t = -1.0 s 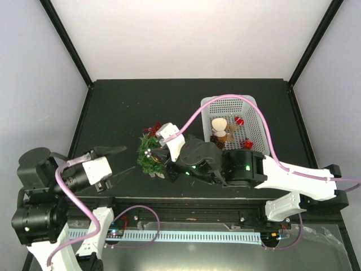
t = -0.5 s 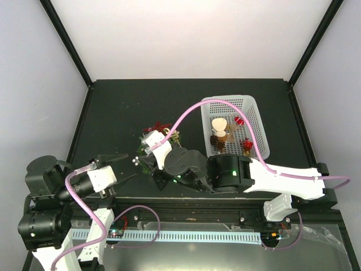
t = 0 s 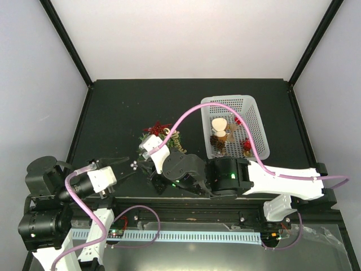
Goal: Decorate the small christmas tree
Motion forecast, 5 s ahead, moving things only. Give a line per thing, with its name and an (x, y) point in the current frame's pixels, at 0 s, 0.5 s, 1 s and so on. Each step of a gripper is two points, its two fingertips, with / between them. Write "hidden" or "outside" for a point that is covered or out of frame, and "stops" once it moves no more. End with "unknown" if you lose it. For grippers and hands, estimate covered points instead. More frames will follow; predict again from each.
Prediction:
silver berry sprig: (135, 165) (131, 168) (131, 169) (130, 169) (133, 168) (138, 165) (139, 157) (134, 140) (138, 142) (143, 145) (143, 147)
robot's left gripper: (129, 158)/(134, 171) (129, 159)/(134, 169) (129, 159)/(134, 171) (131, 161)/(134, 169) (132, 166)/(133, 167) (133, 166)/(133, 166) (132, 153)/(132, 154) (129, 136)/(129, 136) (134, 140)/(135, 141) (140, 142)/(141, 142) (143, 144)/(143, 144)
robot's right gripper: (139, 164)/(139, 164) (136, 167)/(136, 167) (135, 169)/(135, 169) (135, 167)/(135, 167) (136, 168)/(136, 168) (139, 170)/(147, 161) (158, 156)/(169, 147) (172, 156)/(183, 148) (174, 157)/(185, 150) stops

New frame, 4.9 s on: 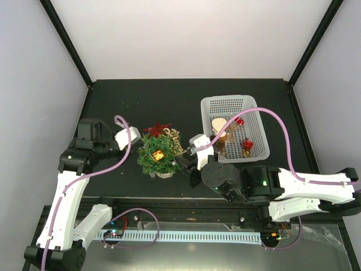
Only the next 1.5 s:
robot's left gripper: (143, 144)/(143, 144) (145, 147)/(145, 148) (141, 143)/(145, 151) (132, 139)/(139, 151)

